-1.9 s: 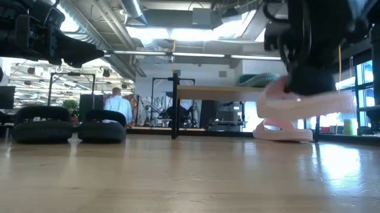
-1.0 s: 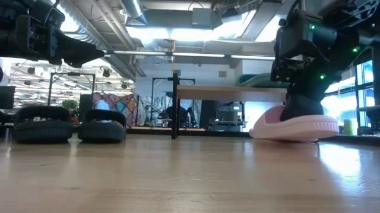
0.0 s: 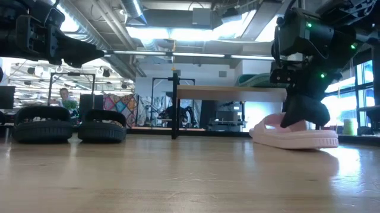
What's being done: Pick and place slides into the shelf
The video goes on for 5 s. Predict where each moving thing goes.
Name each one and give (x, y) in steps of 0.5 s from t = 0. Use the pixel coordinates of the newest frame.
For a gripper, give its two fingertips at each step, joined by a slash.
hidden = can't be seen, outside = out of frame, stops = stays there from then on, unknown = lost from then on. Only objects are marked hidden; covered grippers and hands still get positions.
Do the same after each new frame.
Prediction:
pink slide sandal: (293, 133) (293, 133) (293, 133) (291, 132) (274, 131) (258, 130) (251, 130) stops
robot's right gripper: (276, 123)/(276, 115) (285, 102)/(281, 100) (337, 118)/(320, 118) (335, 150)/(320, 142) (317, 159)/(307, 151) (282, 147)/(277, 141) (269, 144)/(265, 138) (270, 140)/(267, 135) (276, 86)/(274, 89) (265, 28)/(267, 32) (287, 24)/(297, 20)

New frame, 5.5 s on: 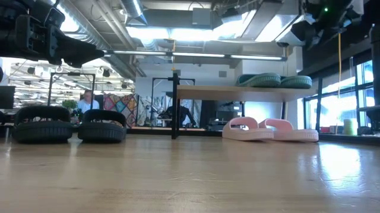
pink slide sandal: (287, 131) (287, 131) (287, 131) (287, 131) (282, 131) (278, 131) stops
wooden shelf with black frame: (245, 104) (245, 104) (244, 104) (239, 104) (232, 104) (228, 104) stops
green slide sandal: (259, 80) (259, 80) (257, 80) (250, 80) (243, 79) (239, 79) stops
green slide sandal: (290, 82) (290, 82) (289, 82) (281, 82) (274, 81) (270, 81) stops
robot's left gripper: (103, 53)/(96, 49) (103, 54)/(96, 49) (103, 54)/(96, 49) (103, 54)/(96, 49) (103, 54)/(96, 49) (103, 54)/(96, 49) (103, 54)/(96, 49) (103, 53)/(96, 48) (103, 51)/(97, 46) (104, 48)/(97, 42) (109, 36)/(104, 29)
robot's right gripper: (303, 48)/(315, 44) (308, 71)/(320, 69) (305, 84)/(316, 82) (298, 85)/(309, 84) (290, 83)/(301, 84) (286, 82)/(296, 82) (299, 59)/(309, 60) (301, 44)/(306, 51) (296, 37)/(291, 51) (307, 71)/(294, 83) (299, 83)/(289, 92)

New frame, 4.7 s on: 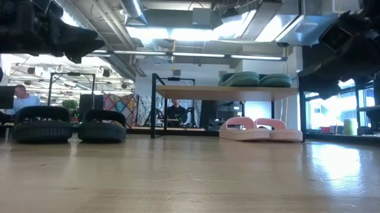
black slide sandal: (102, 127) (102, 127) (102, 127) (102, 127) (102, 127) (101, 125) (127, 85) (177, 63) (203, 80) (209, 102) (215, 120)
robot's left gripper: (104, 44)/(99, 37) (118, 39)/(116, 35) (122, 84)/(120, 91) (106, 102)/(104, 111) (108, 108)/(106, 119) (114, 114)/(114, 115) (127, 94)/(127, 94) (187, 55)/(187, 55) (209, 86)/(209, 86) (207, 105)/(207, 105) (211, 110)/(211, 110)
robot's right gripper: (305, 78)/(293, 88) (299, 84)/(289, 92) (300, 84)/(289, 92) (300, 94)/(290, 99) (300, 96)/(291, 101) (300, 97)/(291, 102) (300, 97)/(291, 102) (301, 97)/(291, 102) (301, 99)/(292, 104) stops

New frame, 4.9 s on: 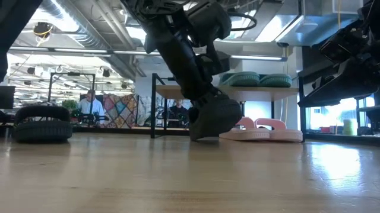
black slide sandal: (214, 120) (216, 124) (216, 130) (216, 130) (216, 130) (216, 130) (216, 130) (215, 130) (212, 129) stops
robot's left gripper: (210, 109)/(210, 109) (212, 111)/(215, 113) (215, 112)/(221, 118) (204, 58)/(206, 60) (153, 27)/(150, 20) (130, 51)/(126, 45) (130, 54)/(125, 48) (129, 57)/(125, 51) stops
robot's right gripper: (302, 100)/(292, 104) (302, 101)/(292, 105) (302, 101)/(292, 105) (301, 98)/(292, 104) (286, 56)/(278, 66) (236, 51)/(232, 59) (225, 113)/(218, 118) (212, 131)/(211, 132) (203, 130)/(205, 128) (207, 129)/(210, 127) (206, 123)/(208, 121)

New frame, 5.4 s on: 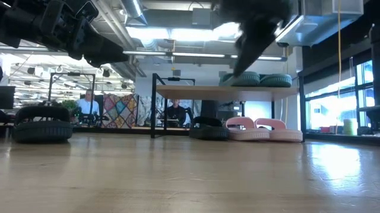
black slide sandal: (43, 125) (43, 125) (43, 125) (43, 125) (43, 125) (43, 125) (43, 125) (66, 108) (90, 90) (114, 72) (147, 91)
robot's left gripper: (129, 57)/(124, 51) (131, 51)/(127, 44) (109, 68)/(114, 68) (61, 89)/(64, 98) (59, 98)/(61, 108) (47, 105)/(48, 116) (50, 108)/(51, 118) (50, 112)/(50, 113) (60, 95)/(60, 96) (130, 78)/(130, 78) (160, 83)/(160, 83)
robot's right gripper: (234, 73)/(232, 77) (274, 66)/(269, 74) (285, 90)/(278, 96) (289, 99)/(282, 104) stops

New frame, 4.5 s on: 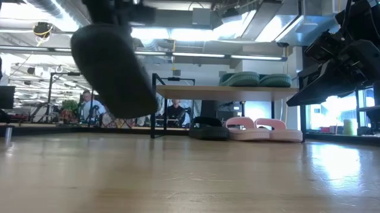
black slide sandal: (114, 72) (147, 91) (158, 106) (164, 119) (169, 128) stops
robot's left gripper: (130, 78)/(130, 78) (160, 83)/(160, 83) (166, 105)/(166, 105) (169, 105)/(170, 107) (169, 110)/(171, 113) (170, 95)/(172, 97) (135, 100)/(135, 102) (134, 114)/(136, 116) (142, 115)/(143, 117) (134, 124)/(135, 126) (144, 124)/(146, 126)

